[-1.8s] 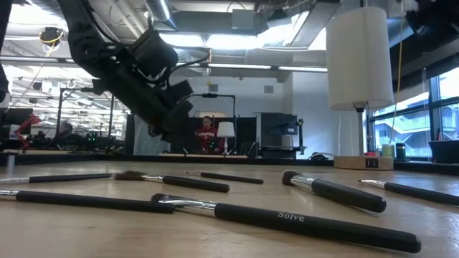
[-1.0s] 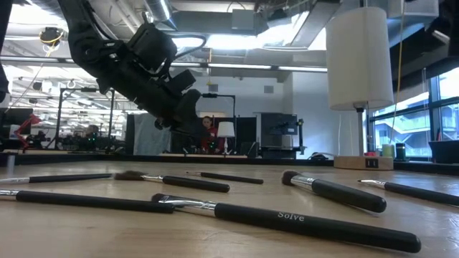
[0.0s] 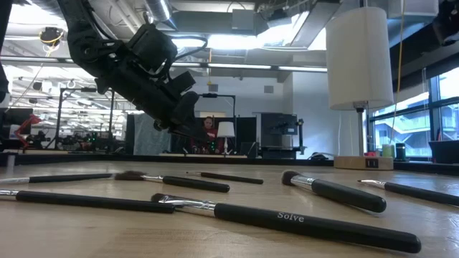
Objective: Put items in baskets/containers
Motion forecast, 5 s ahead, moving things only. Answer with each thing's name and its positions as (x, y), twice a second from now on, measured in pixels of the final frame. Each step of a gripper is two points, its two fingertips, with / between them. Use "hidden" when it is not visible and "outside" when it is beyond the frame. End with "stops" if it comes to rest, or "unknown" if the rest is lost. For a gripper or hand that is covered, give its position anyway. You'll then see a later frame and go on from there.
black makeup brush with small head: (415, 191) (415, 191) (415, 191) (415, 191) (408, 166) (400, 134) (392, 102) (424, 164) hidden hidden hidden
robot's left gripper: (207, 139)/(208, 139) (210, 139)/(211, 139) (213, 135)/(214, 135) (209, 139)/(210, 139) (216, 128)/(217, 129) (216, 127)/(217, 128) (216, 128)/(216, 128) (216, 128)/(216, 128) (216, 127)/(217, 128) (212, 134)/(212, 135) (210, 140)/(211, 140)
robot's right gripper: outside (444, 61)/(439, 65) (355, 80)/(366, 93) (359, 157)/(374, 161) (379, 191)/(393, 192) (387, 193)/(390, 193) (344, 93)/(345, 94) (429, 14)/(429, 15) (430, 51)/(428, 55) outside outside

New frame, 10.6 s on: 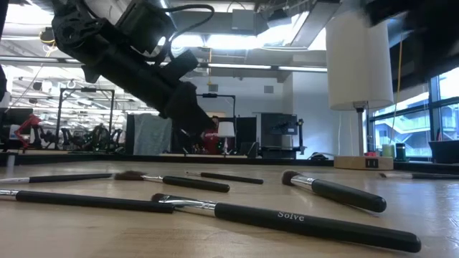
black makeup brush with small head: (425, 176) (425, 176) (425, 176) (424, 176) (423, 176) (422, 177) (422, 129) (429, 92) (441, 51) hidden hidden
robot's left gripper: (214, 127)/(215, 127) (208, 139)/(209, 140) (207, 139)/(207, 140) (209, 137)/(209, 137) (209, 137)/(210, 137) (208, 138)/(209, 138) (207, 140)/(207, 140) (206, 140)/(207, 140) (207, 139)/(207, 140) (200, 147)/(200, 148) (206, 139)/(207, 140)
robot's right gripper: (416, 85)/(415, 84) (371, 103)/(367, 103) (406, 156)/(393, 155) (397, 171)/(387, 169) (405, 183)/(399, 182) (407, 186)/(406, 186) (377, 122)/(377, 123) (408, 78)/(408, 79) (454, 31)/(454, 33) outside (429, 57)/(430, 57)

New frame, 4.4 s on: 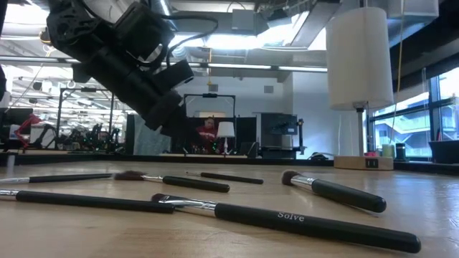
black makeup brush with small head: hidden hidden hidden (445, 176) (445, 176) (445, 176) (441, 174) (440, 174) (430, 171) (417, 157) (426, 72)
robot's left gripper: (203, 144)/(203, 145) (203, 143)/(204, 144) (213, 130)/(214, 131) (216, 128)/(216, 128) (211, 134)/(212, 135) (211, 134)/(211, 134) (211, 134)/(211, 134) (211, 134)/(211, 134) (211, 134)/(211, 134) (211, 134)/(211, 135) (206, 141)/(206, 141)
robot's right gripper: outside (439, 52)/(439, 53) (434, 91)/(438, 91) (403, 116)/(409, 112) (415, 150)/(421, 147) (430, 171)/(436, 168) (443, 183)/(446, 182) (441, 184)/(444, 184) (439, 186)/(440, 186) (381, 148)/(382, 148) (404, 67)/(404, 68)

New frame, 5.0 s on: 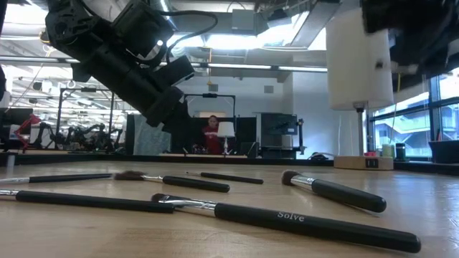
black makeup brush with small head: (426, 72) (455, 35) hidden hidden hidden hidden hidden hidden hidden (448, 113) (445, 123)
robot's right gripper: (404, 67)/(404, 68) outside outside outside outside outside outside outside outside outside outside/(457, 117)

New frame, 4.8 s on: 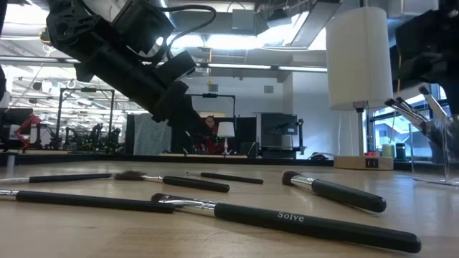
thin black makeup brush: (225, 177) (225, 177) (225, 177) (225, 177) (225, 177) (227, 177) (235, 176) (242, 160) (298, 98) (376, 54) (425, 34)
robot's left gripper: (211, 134)/(212, 134) (211, 134)/(212, 134) (211, 134)/(212, 134) (209, 137)/(210, 137) (181, 109)/(182, 110) (166, 90)/(168, 91) (155, 99)/(157, 100) (152, 98)/(154, 99) (152, 100)/(153, 101) stops
robot's right gripper: outside (420, 64)/(408, 71) (282, 36)/(289, 46) (237, 108)/(247, 115) (198, 154)/(208, 155) (206, 186)/(214, 184) (219, 205)/(220, 204) (217, 162)/(219, 162) (269, 76)/(270, 77) (343, 31)/(343, 33) (413, 25)/(411, 27)

